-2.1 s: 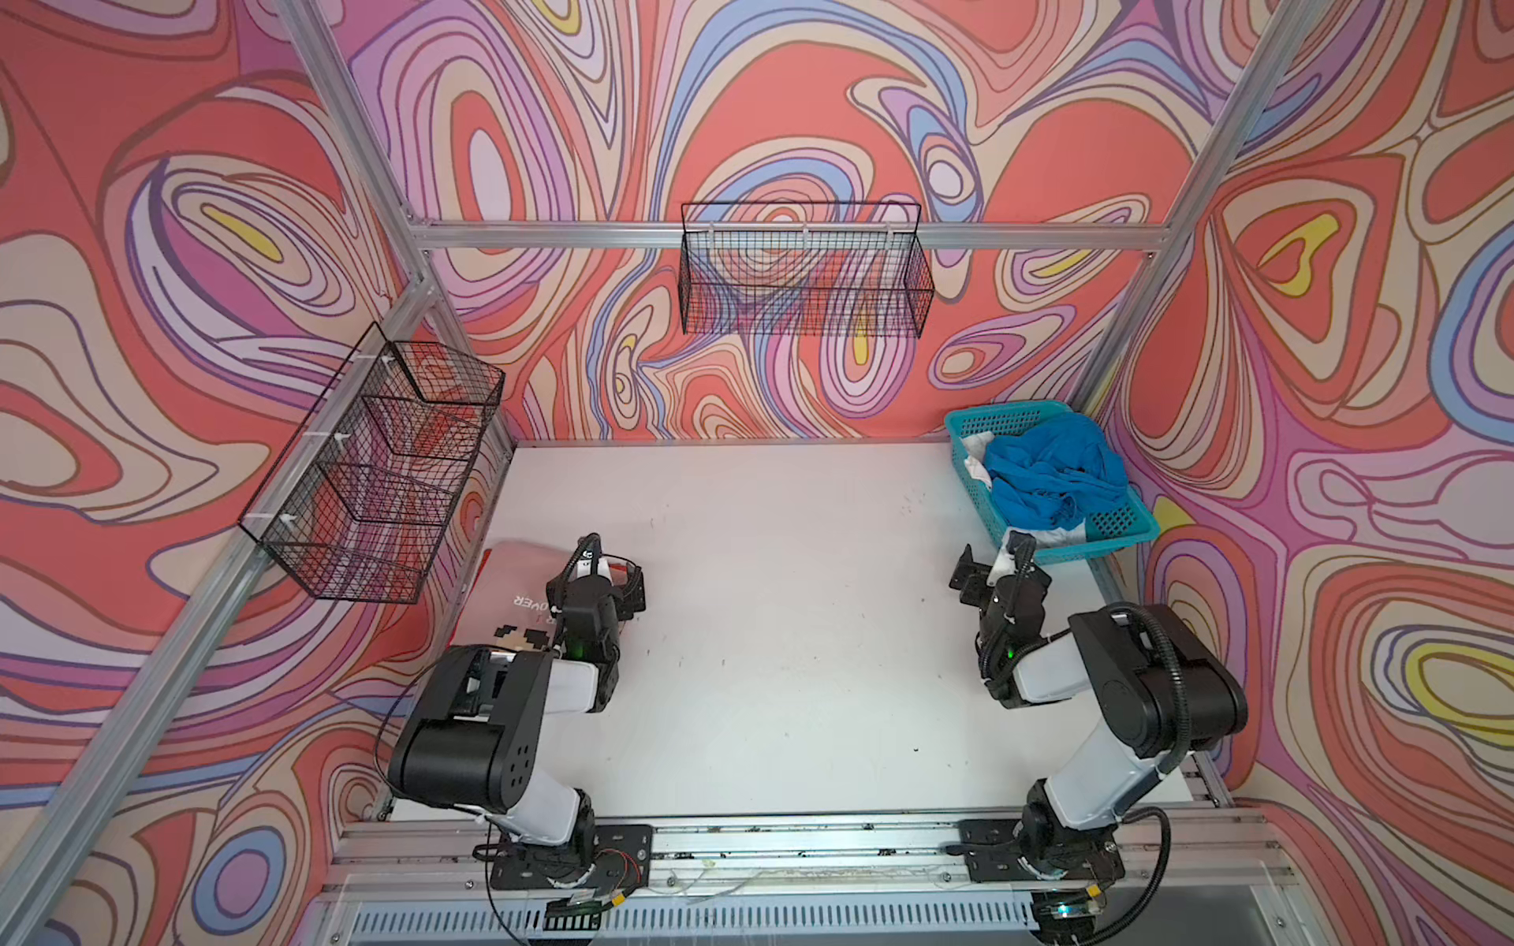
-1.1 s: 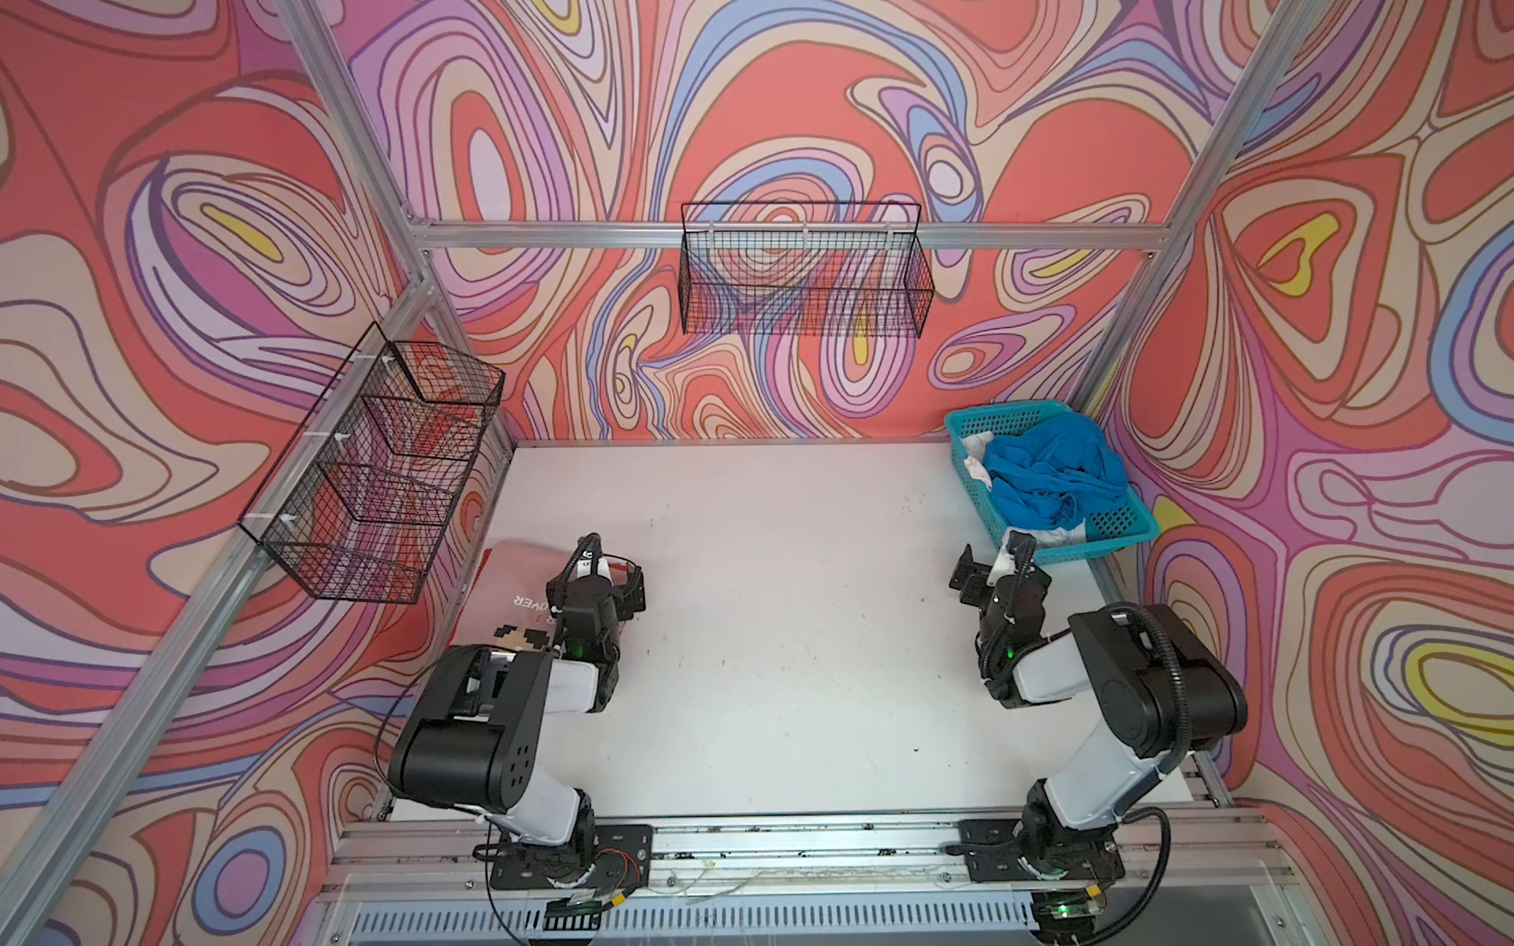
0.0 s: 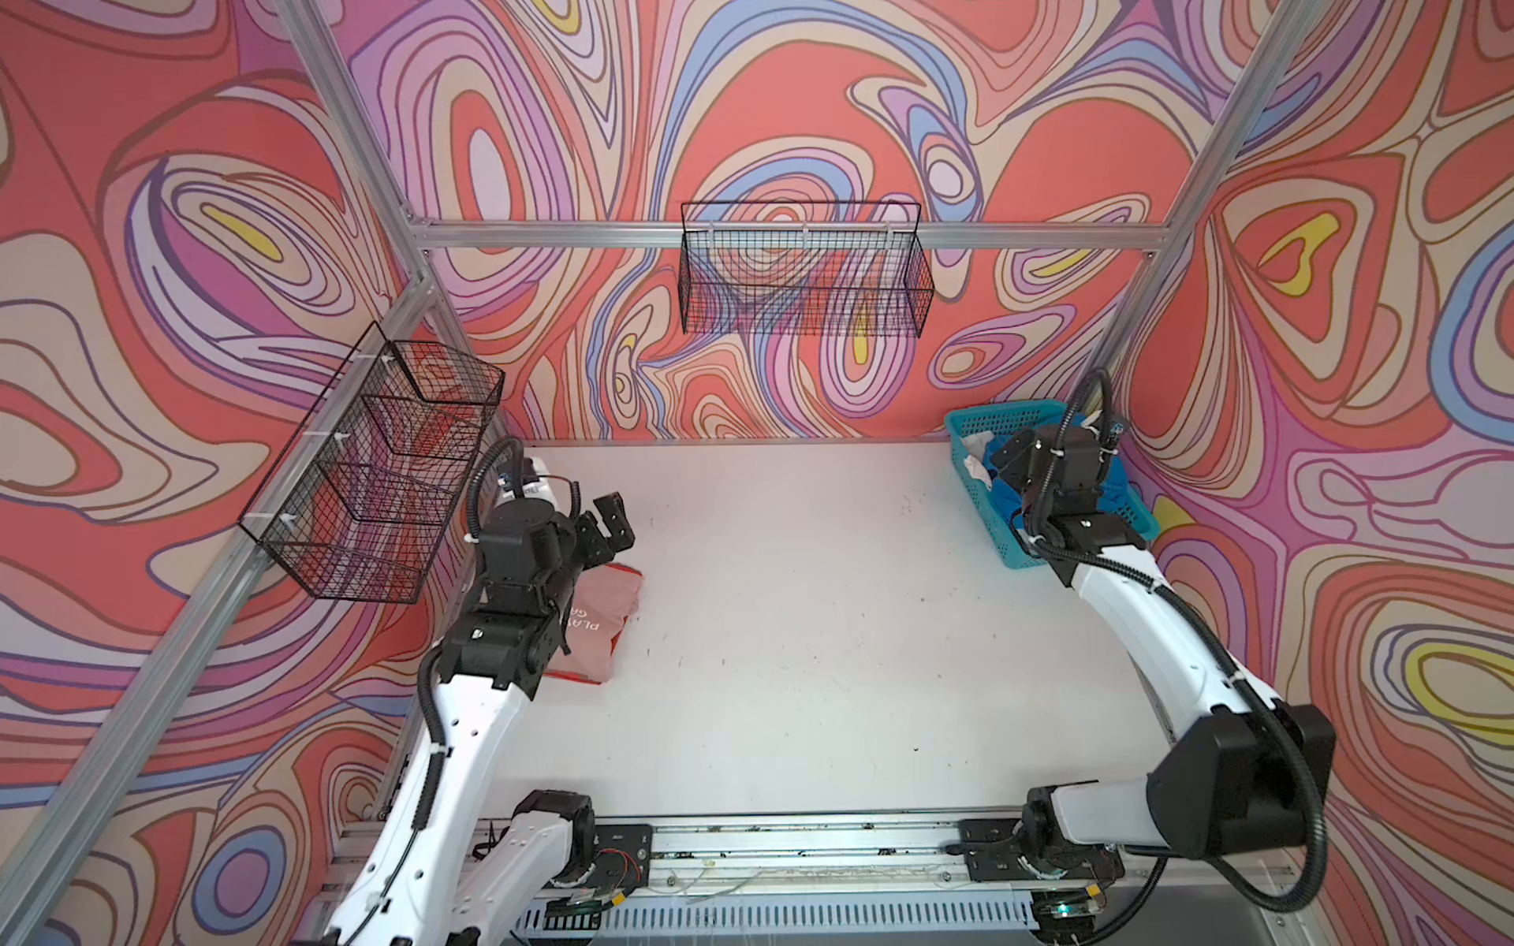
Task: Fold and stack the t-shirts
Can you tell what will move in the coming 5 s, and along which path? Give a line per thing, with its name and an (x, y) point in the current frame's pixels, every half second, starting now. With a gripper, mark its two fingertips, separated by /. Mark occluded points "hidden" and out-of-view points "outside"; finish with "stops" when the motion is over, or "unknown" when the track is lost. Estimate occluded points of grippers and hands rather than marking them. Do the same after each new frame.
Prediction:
blue t-shirt: (1053, 471) (1053, 471) (1053, 471) (1049, 474) (1037, 475) (997, 452) (896, 403) (821, 634) (826, 632) stops
robot's left gripper: (558, 522)/(620, 499) (556, 625)/(619, 601) (562, 634)/(625, 611) (564, 635)/(628, 613) (565, 635)/(628, 614) (566, 635)/(629, 614) (562, 634)/(626, 613) (572, 635)/(635, 613) (673, 686)/(728, 666) (719, 704)/(765, 685) (766, 694)/(784, 687)
robot's right gripper: (1019, 437)/(1065, 476) (1012, 459)/(1050, 494) (1023, 459)/(1048, 489) (1021, 478)/(1021, 478) (1050, 422)/(1050, 422) (1024, 335)/(1024, 336) (929, 313)/(929, 313) (881, 604)/(881, 604) (890, 584)/(909, 601) (936, 578)/(982, 602) (892, 670)/(929, 677)

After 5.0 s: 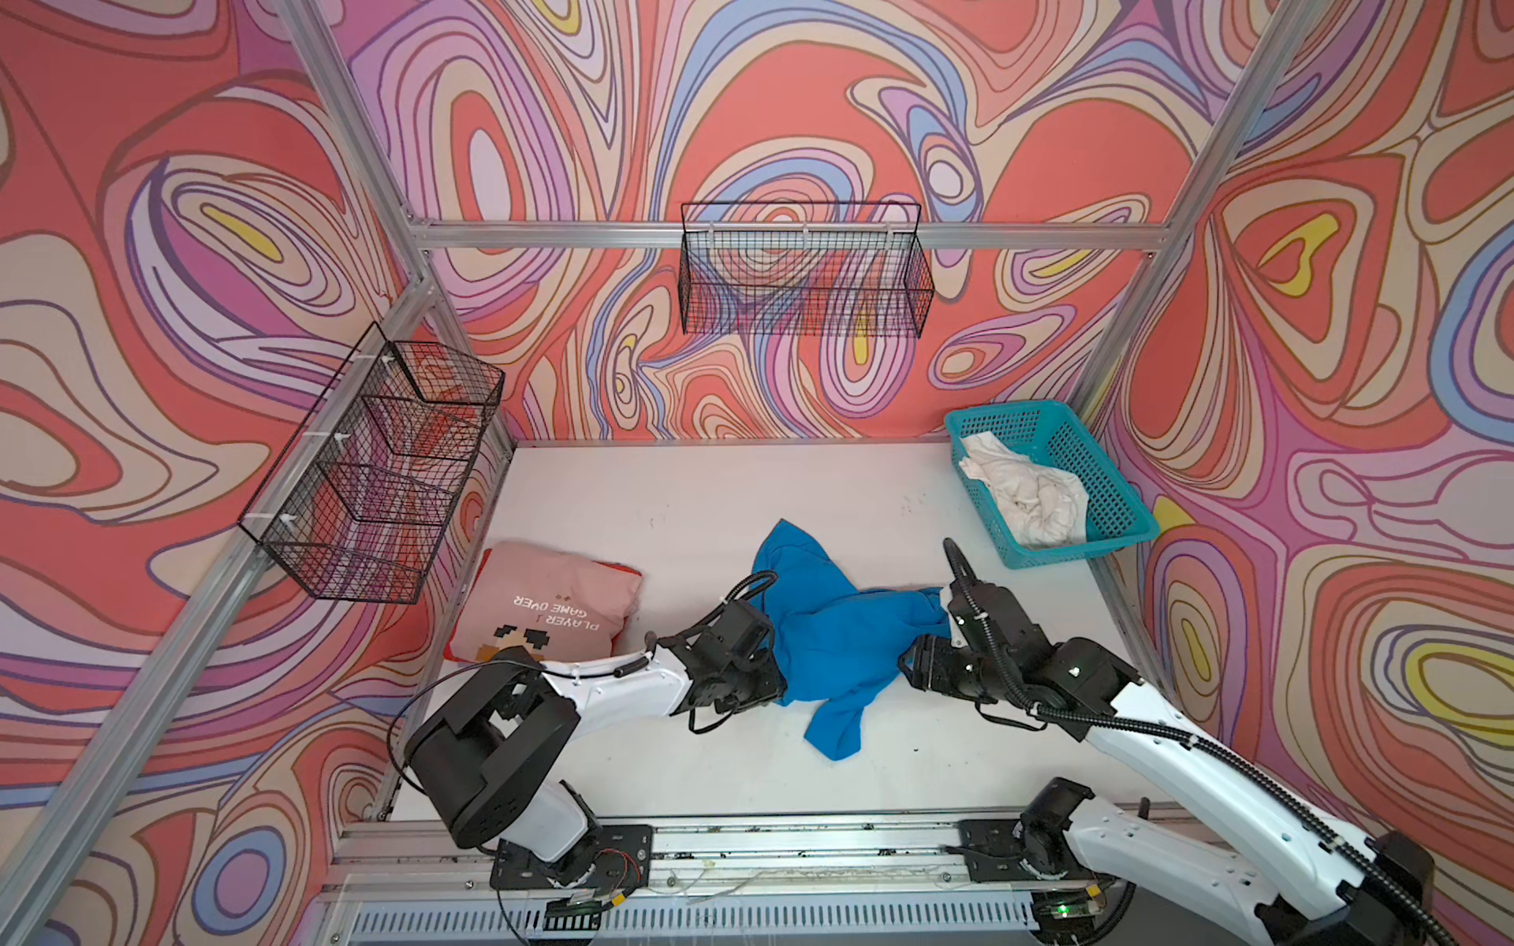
blue t-shirt: (833, 634) (842, 624) (842, 620) (840, 617) (827, 620) (864, 605) (927, 640) (887, 623) (850, 600) stops
robot's left gripper: (765, 694)/(786, 686) (766, 674)/(768, 674) (756, 663)/(758, 662) (745, 658)/(746, 657) (693, 589)/(695, 589) (658, 537)/(669, 530) (657, 541)/(709, 527) (763, 625)/(810, 675) (820, 681)/(848, 755) (837, 686)/(840, 744) (830, 646)/(833, 682)
robot's right gripper: (898, 662)/(936, 671) (813, 747)/(848, 735) (812, 740)/(832, 734) (832, 734)/(833, 734) (940, 570)/(940, 570) (1038, 493)/(1038, 493) (932, 495)/(932, 495) (936, 455)/(936, 455) (910, 441)/(910, 441) stops

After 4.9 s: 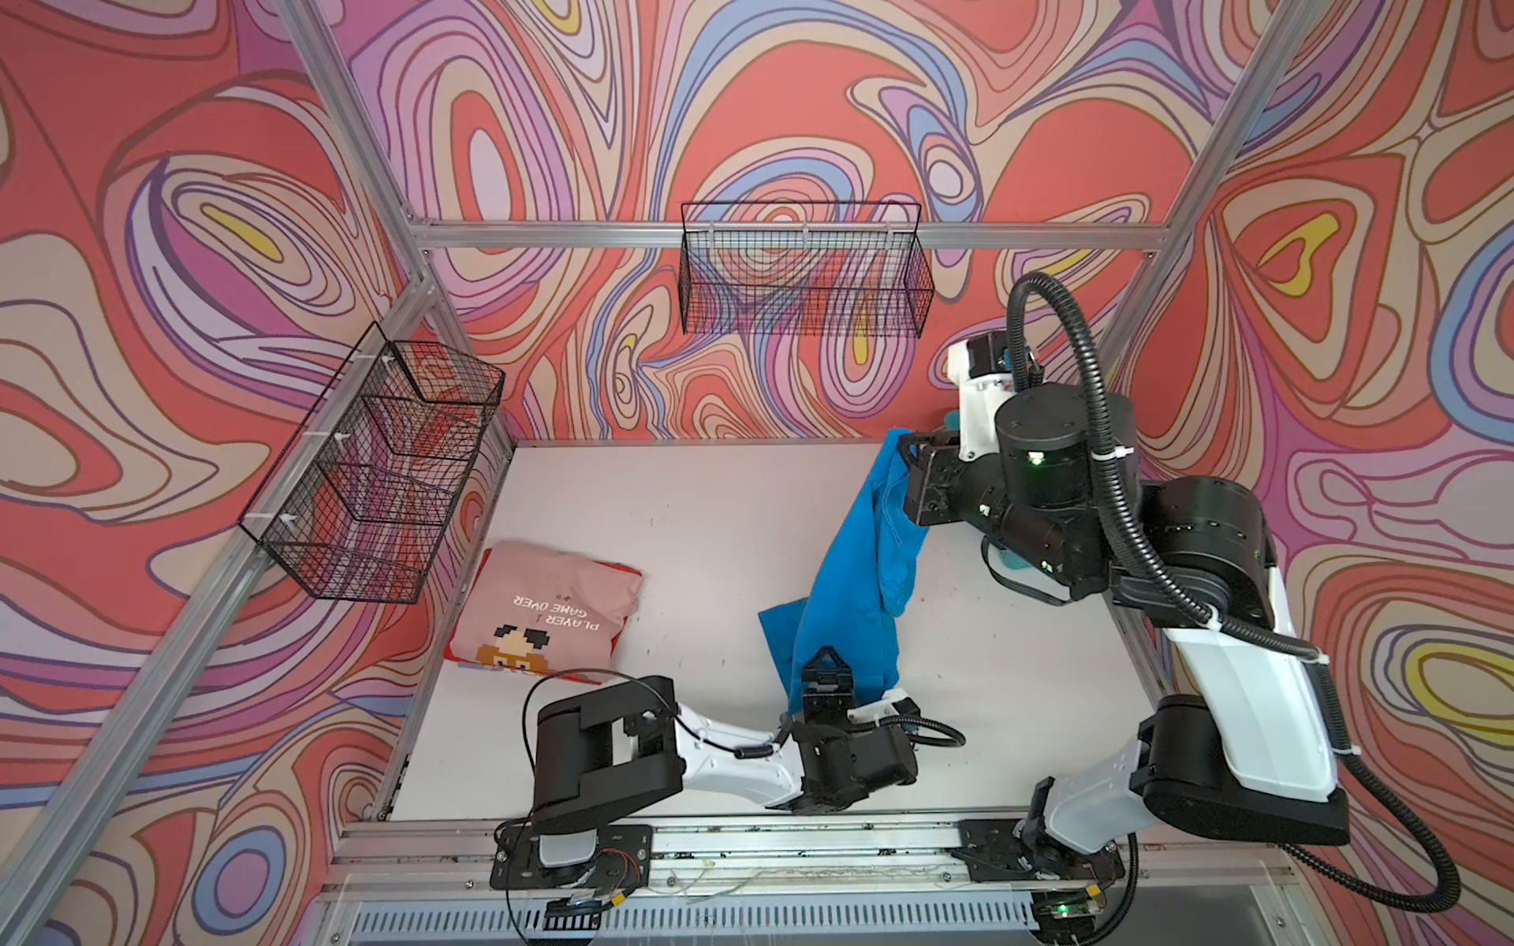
blue t-shirt: (854, 591) (859, 582) (861, 584) (861, 584) (863, 578) (866, 573) (863, 589) (847, 630) (831, 665) (832, 676) (832, 683)
robot's left gripper: (831, 650)/(834, 694) (822, 637)/(822, 637) (815, 659)/(825, 677) (836, 661)/(849, 712) (848, 635)/(853, 660) (851, 623)/(852, 624) (845, 653)/(846, 654) (802, 651)/(807, 655) (763, 672)/(779, 688) (742, 673)/(771, 698) (730, 687)/(761, 703)
robot's right gripper: (903, 442)/(903, 442) (912, 444)/(912, 444) (916, 440)/(916, 440) (913, 438)/(913, 438) (904, 444)/(904, 444) (916, 443)/(916, 443) (929, 438)/(929, 438) (923, 456)/(923, 456) (903, 527)/(903, 527) stops

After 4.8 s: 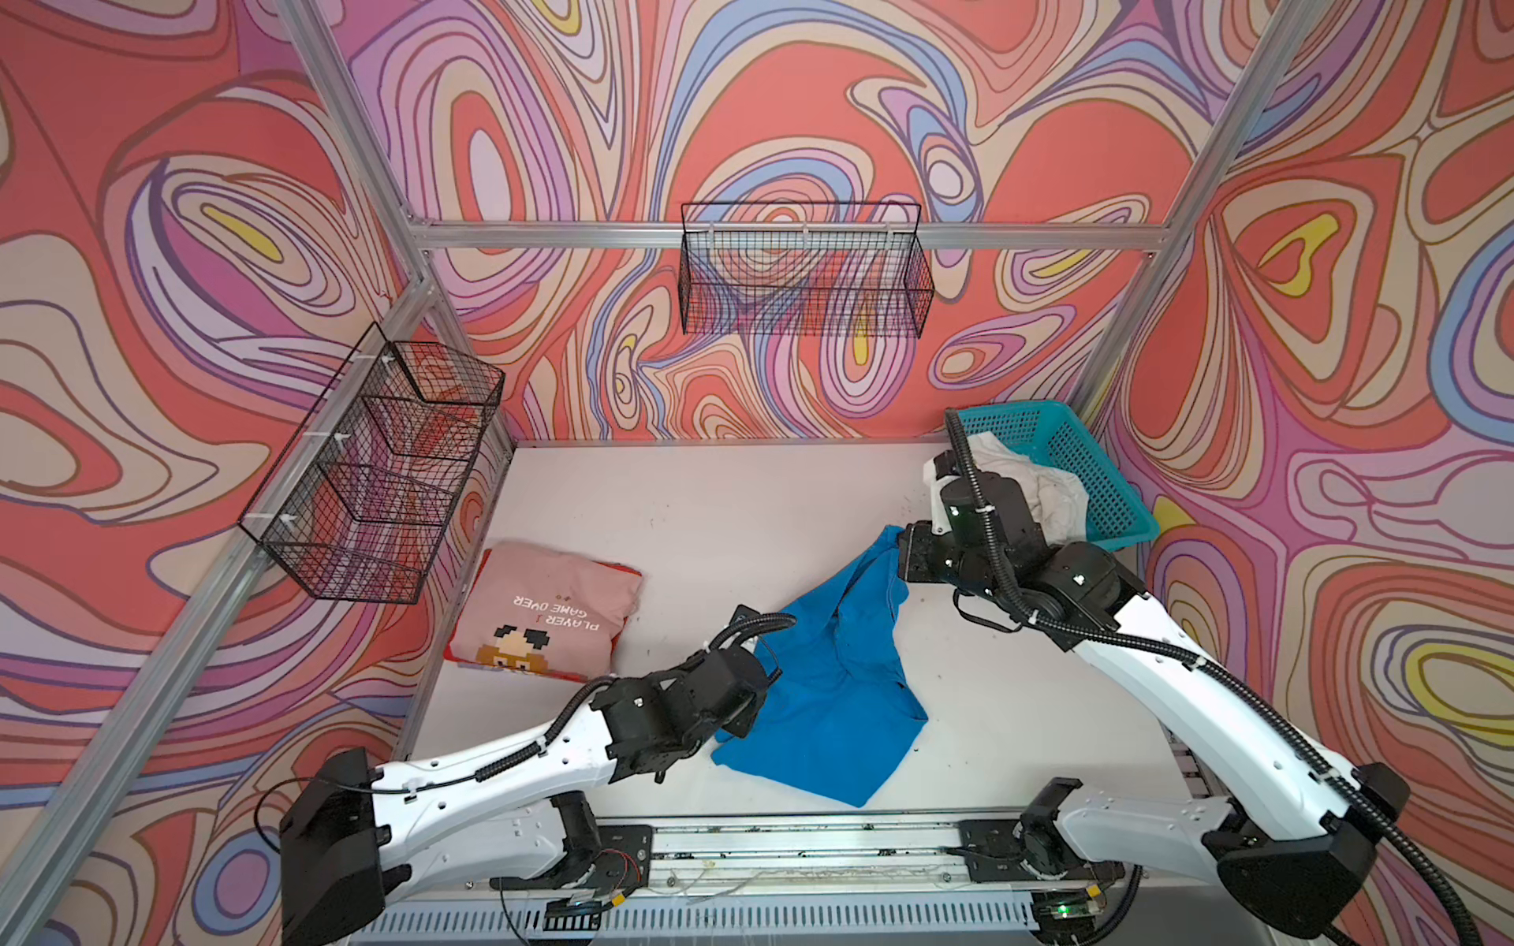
blue t-shirt: (833, 683) (832, 683) (831, 683) (830, 683) (820, 677) (800, 572) (780, 478) (793, 479) (816, 561) (811, 603) (811, 619)
robot's left gripper: (729, 665)/(762, 682) (725, 688)/(750, 696) (730, 680)/(743, 683) (742, 669)/(745, 670) (723, 632)/(724, 632) (636, 512)/(637, 512) (594, 310)/(595, 310) (618, 529)/(619, 529) (659, 646)/(660, 646) (686, 685)/(692, 687) (663, 682)/(687, 684)
robot's right gripper: (900, 537)/(900, 537) (900, 539)/(900, 539) (900, 539)/(900, 539) (898, 540)/(898, 540) (903, 539)/(903, 539) (945, 429)/(945, 429) (1003, 228)/(1003, 228) (959, 443)/(959, 443) (969, 601)/(969, 601) (953, 697)/(953, 697) (960, 722)/(960, 722)

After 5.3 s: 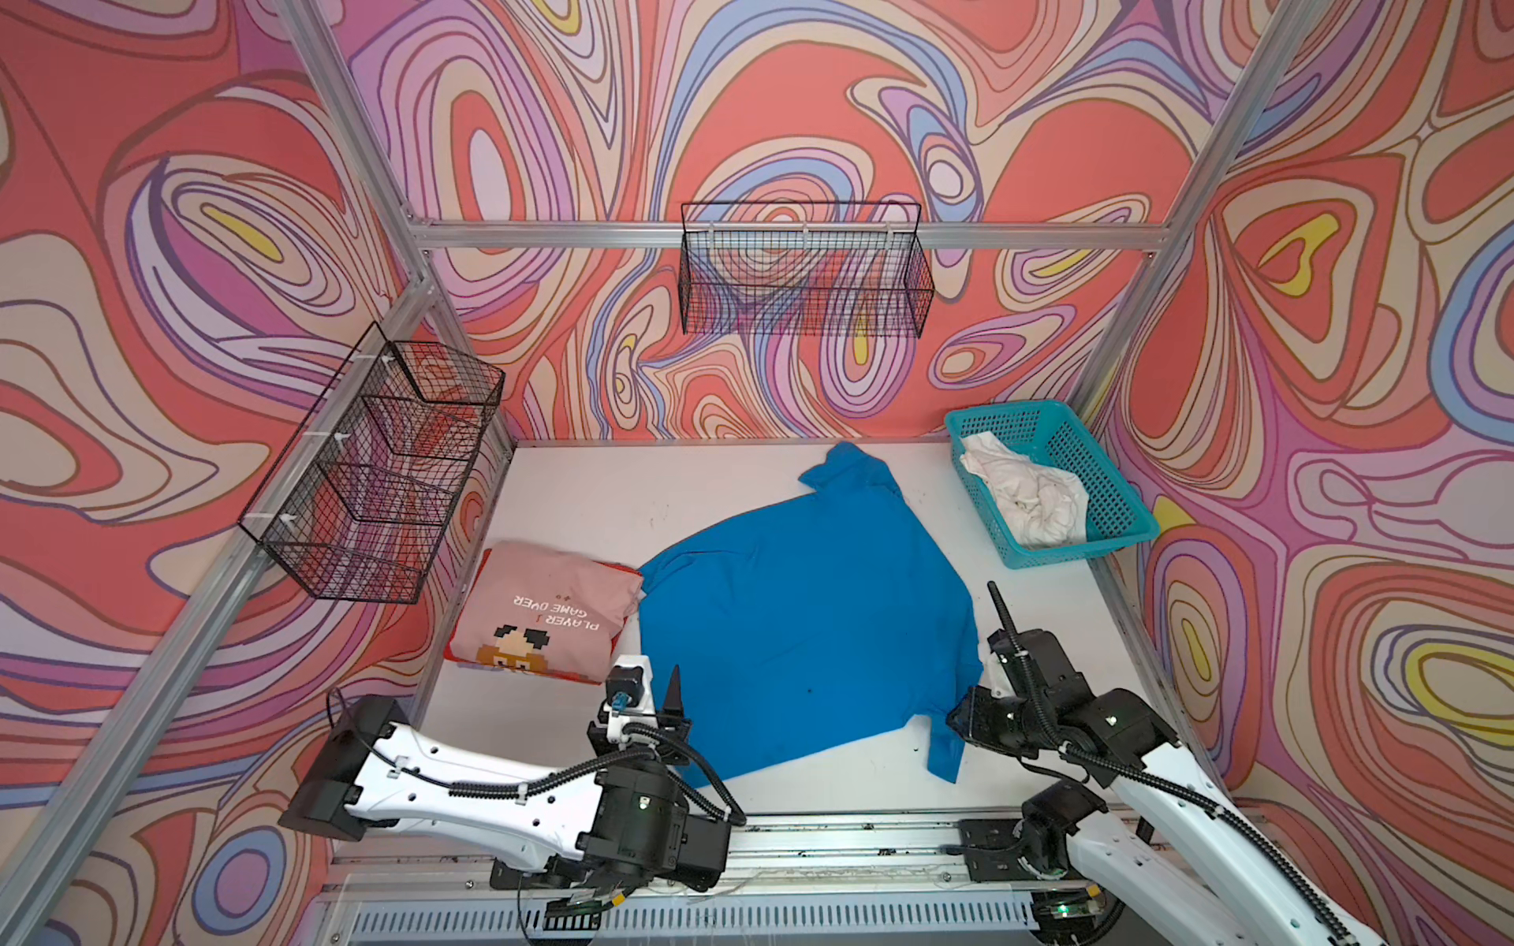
robot's left gripper: (641, 667)/(675, 668) (644, 651)/(713, 661) (686, 620)/(747, 625) (671, 640)/(728, 639) (651, 642)/(708, 638) (652, 640)/(710, 636) (656, 631)/(713, 628) (664, 621)/(721, 620) (688, 587)/(740, 591) (662, 542)/(718, 539) (648, 557)/(699, 544)
robot's right gripper: (948, 720)/(963, 725) (915, 679)/(949, 685) (886, 577)/(932, 587) (878, 582)/(914, 592) (804, 595)/(839, 599) (861, 596)/(897, 608) (879, 532)/(915, 547) (866, 527)/(899, 540) (893, 527)/(925, 543) (843, 565)/(880, 576) (790, 659)/(826, 658)

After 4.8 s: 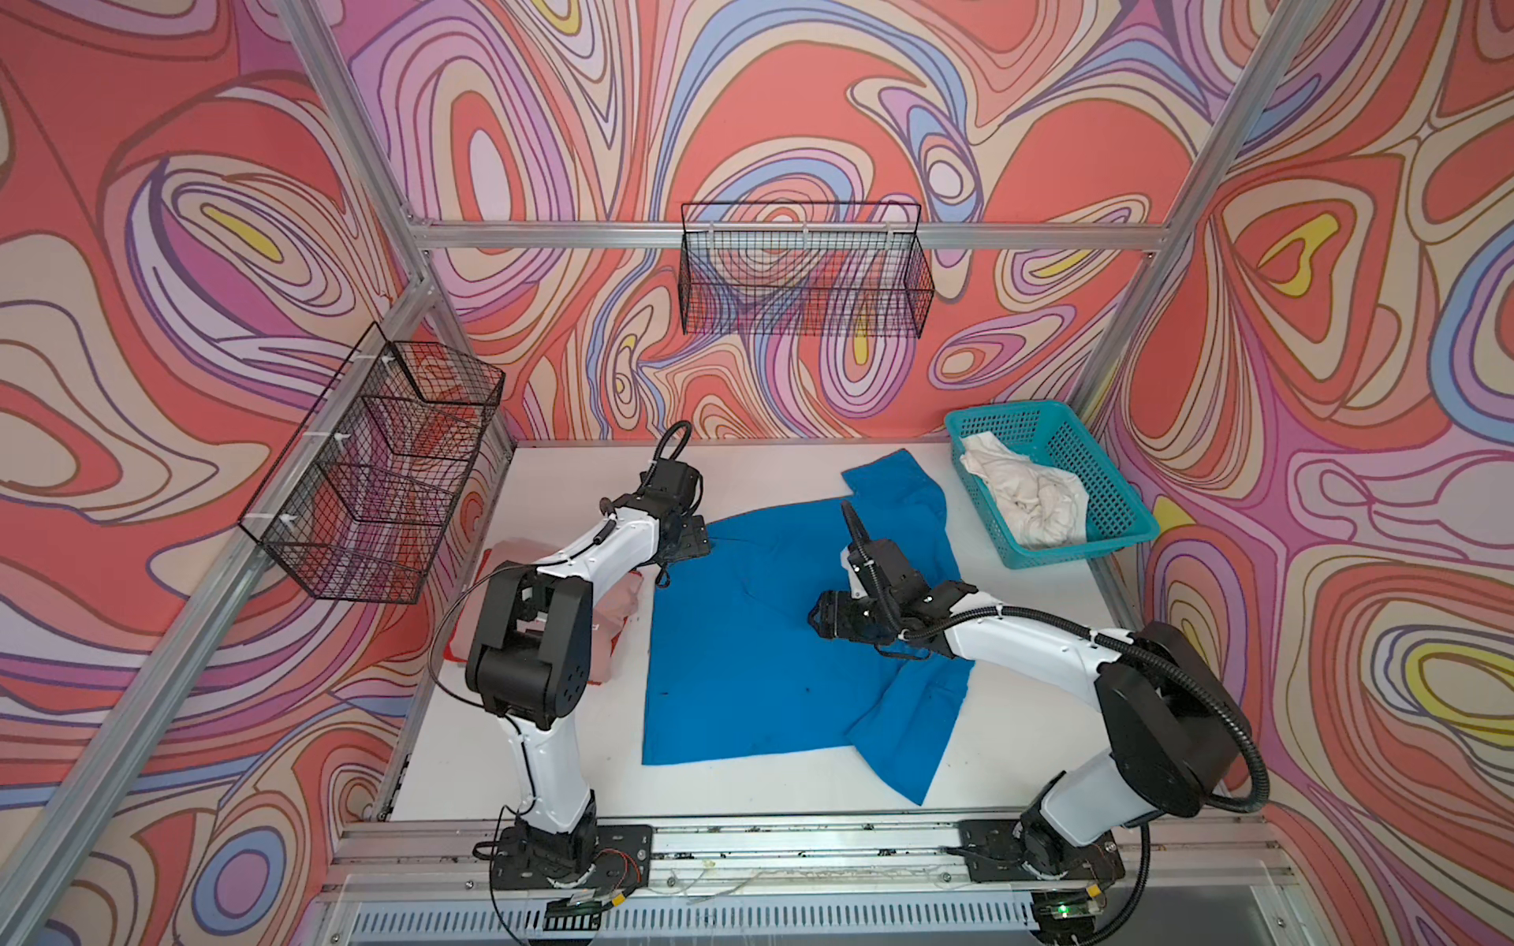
robot's left gripper: (640, 554)/(693, 543) (661, 542)/(709, 526) (668, 548)/(714, 530) (661, 526)/(706, 511) (655, 513)/(705, 498) (682, 605)/(735, 584) (674, 662)/(727, 638) (666, 650)/(718, 628) (652, 640)/(702, 614) stops
robot's right gripper: (808, 619)/(844, 624) (781, 689)/(817, 685) (763, 718)/(799, 707) (769, 747)/(804, 734) (824, 720)/(871, 717) (883, 739)/(932, 752) (910, 733)/(957, 759) (931, 725)/(979, 751) (933, 722)/(981, 742) (946, 713)/(999, 732) (921, 632)/(966, 655)

